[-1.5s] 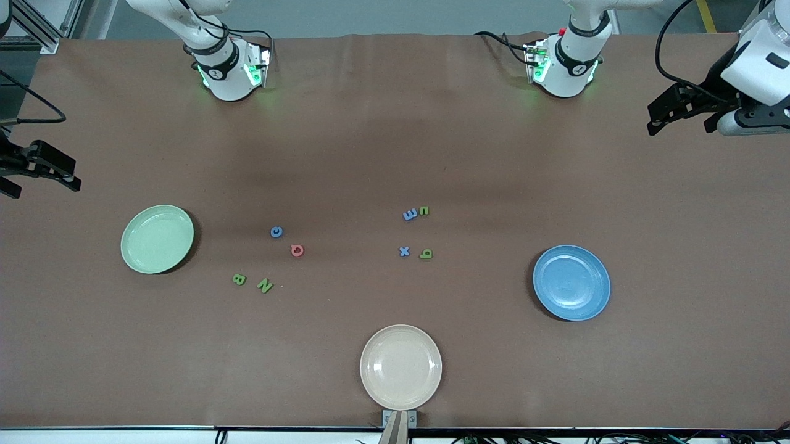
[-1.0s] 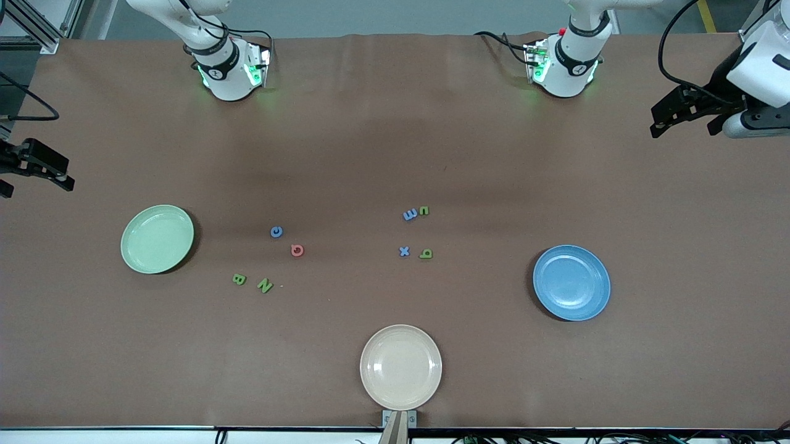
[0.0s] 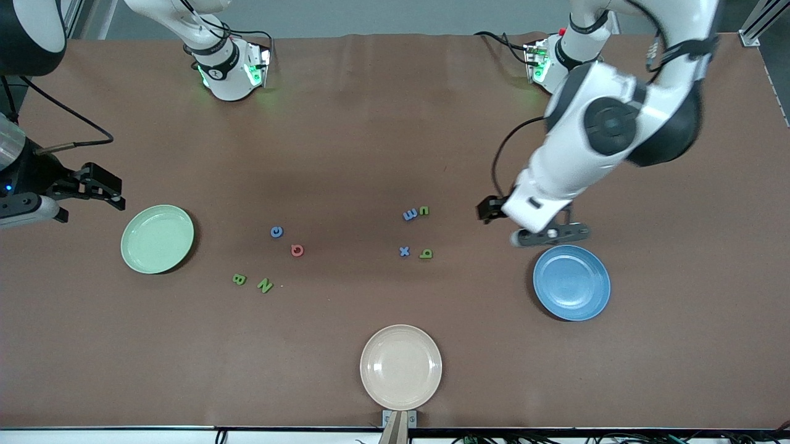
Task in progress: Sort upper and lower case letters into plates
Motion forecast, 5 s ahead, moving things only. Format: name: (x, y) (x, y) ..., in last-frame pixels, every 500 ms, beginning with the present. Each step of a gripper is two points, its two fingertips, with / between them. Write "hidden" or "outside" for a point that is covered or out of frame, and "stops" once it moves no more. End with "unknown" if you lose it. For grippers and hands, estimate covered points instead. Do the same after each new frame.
robot's left gripper: (483, 222)/(523, 217) (433, 235)/(468, 226) (430, 256)/(461, 250) (419, 265)/(445, 260) (411, 261)/(435, 258) (415, 258)/(435, 253) (417, 257)/(430, 255) (439, 265)/(452, 265) (495, 272)/(509, 273) (559, 280)/(573, 280) (559, 276)/(584, 273)
robot's right gripper: (70, 217)/(122, 206) (150, 238)/(194, 222) (235, 266)/(268, 249) (247, 282)/(269, 255) (249, 297)/(269, 270) (254, 297)/(271, 275) (256, 296)/(271, 275) (260, 292)/(268, 282) (220, 292)/(227, 281) (153, 261)/(162, 250) (157, 251)/(166, 242)

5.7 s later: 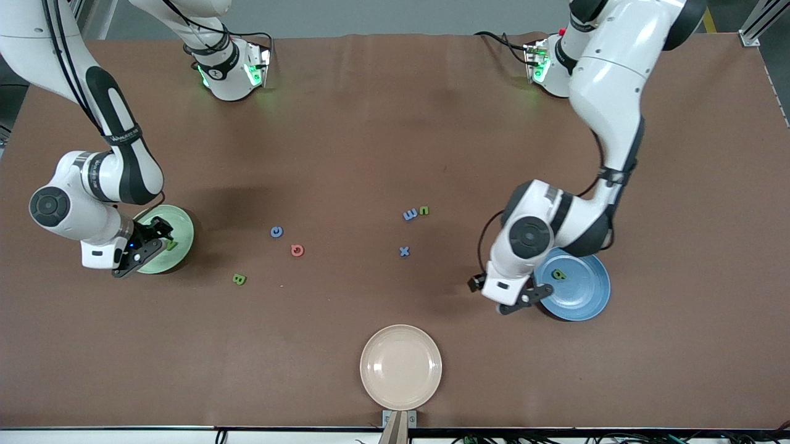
robot's left gripper: (479, 286)/(510, 272) (413, 271)/(439, 256) (398, 261)/(416, 248) (399, 258)/(414, 245) (399, 256)/(412, 245) (401, 254)/(409, 247) (415, 267)/(423, 259) (482, 294)/(490, 285) (545, 287)/(554, 278) (565, 269)/(574, 262) (567, 272)/(585, 256)
robot's right gripper: (145, 257)/(170, 239) (188, 257)/(218, 259) (224, 262)/(253, 272) (220, 271)/(249, 281) (226, 275)/(248, 283) (228, 277)/(245, 283) (229, 278)/(244, 283) (232, 279)/(243, 283) (206, 262)/(218, 264) (149, 235)/(161, 236) (156, 232)/(167, 232)

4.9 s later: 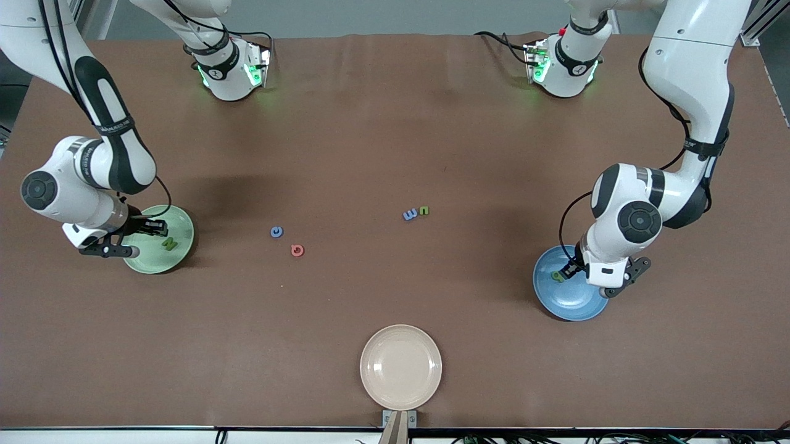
robot's left gripper: (567, 271)/(583, 257) (531, 268)/(555, 246) (494, 258)/(507, 228) (478, 248)/(485, 216) (456, 230)/(460, 200) (436, 223)/(436, 193) (424, 218)/(422, 192) (424, 216)/(423, 199) (434, 220)/(434, 211) (522, 272)/(524, 262) (581, 291)/(584, 281)
robot's right gripper: (154, 233)/(166, 233) (161, 230)/(172, 230) (163, 231)/(181, 231) (178, 226)/(212, 222) (240, 218)/(273, 216) (256, 228)/(287, 227) (267, 230)/(293, 230) (267, 233)/(286, 233) (266, 235)/(282, 235) (267, 235)/(280, 236) (262, 236)/(274, 236)

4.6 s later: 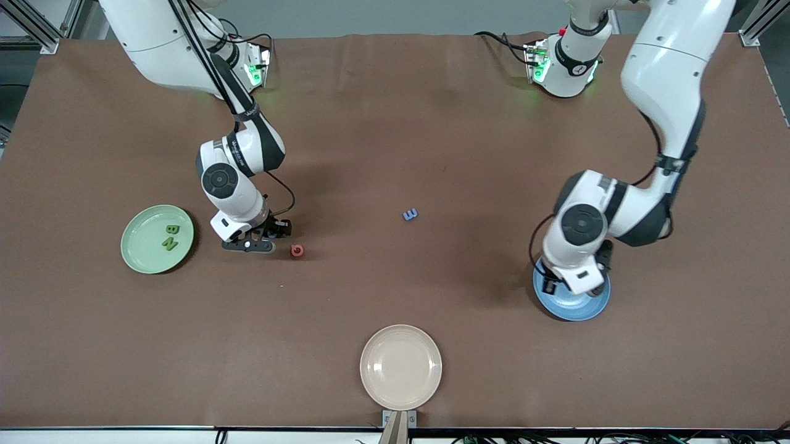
robot's left gripper: (548, 280)/(550, 271) (589, 296)/(592, 285) (569, 309)/(579, 278) (487, 286)/(506, 260) (421, 243)/(445, 227) (405, 225)/(427, 215) (402, 223)/(421, 215) (399, 219)/(416, 212) (401, 219)/(413, 214) (452, 267)/(464, 258) (535, 298)/(547, 289)
robot's right gripper: (267, 235)/(280, 236) (249, 237)/(261, 236) (164, 240)/(176, 238) (130, 233)/(142, 230) (139, 236)/(153, 233) (132, 243)/(163, 234) (211, 233)/(245, 227) (266, 238)/(297, 225) (279, 257)/(304, 242) (286, 258)/(307, 246) (289, 257)/(304, 247)

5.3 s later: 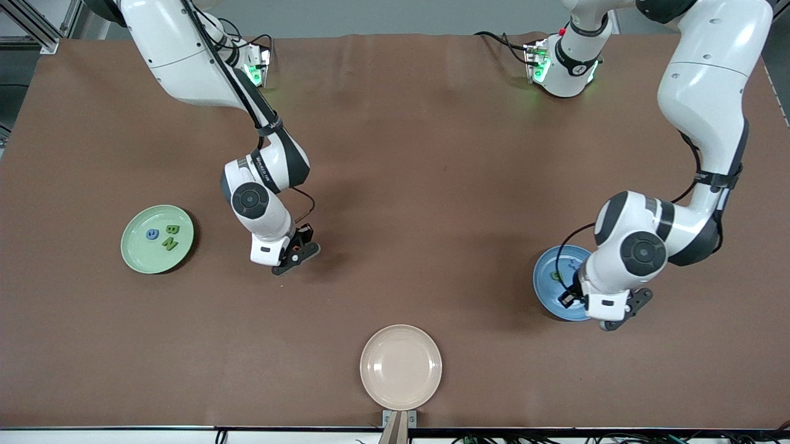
red letter Q: hidden hidden hidden (147, 218) (146, 226) (151, 227) (159, 225) stops
robot's left gripper: (567, 297)/(578, 288) (578, 304)/(600, 283) (616, 313)/(644, 287) (687, 301)/(726, 279) (694, 258)/(745, 243) (706, 178)/(761, 169) (697, 155)/(750, 150) (694, 157)/(748, 153) (685, 157)/(739, 154) (669, 156)/(724, 155) (665, 155)/(721, 154)
robot's right gripper: (292, 255)/(303, 248) (290, 255)/(301, 249) (228, 232)/(240, 225) (146, 222)/(157, 213) (140, 229)/(151, 222) (150, 231)/(160, 224) (147, 234)/(164, 222) (112, 234)/(143, 223) (92, 214)/(133, 214) (29, 197)/(80, 197) (27, 194)/(80, 193)

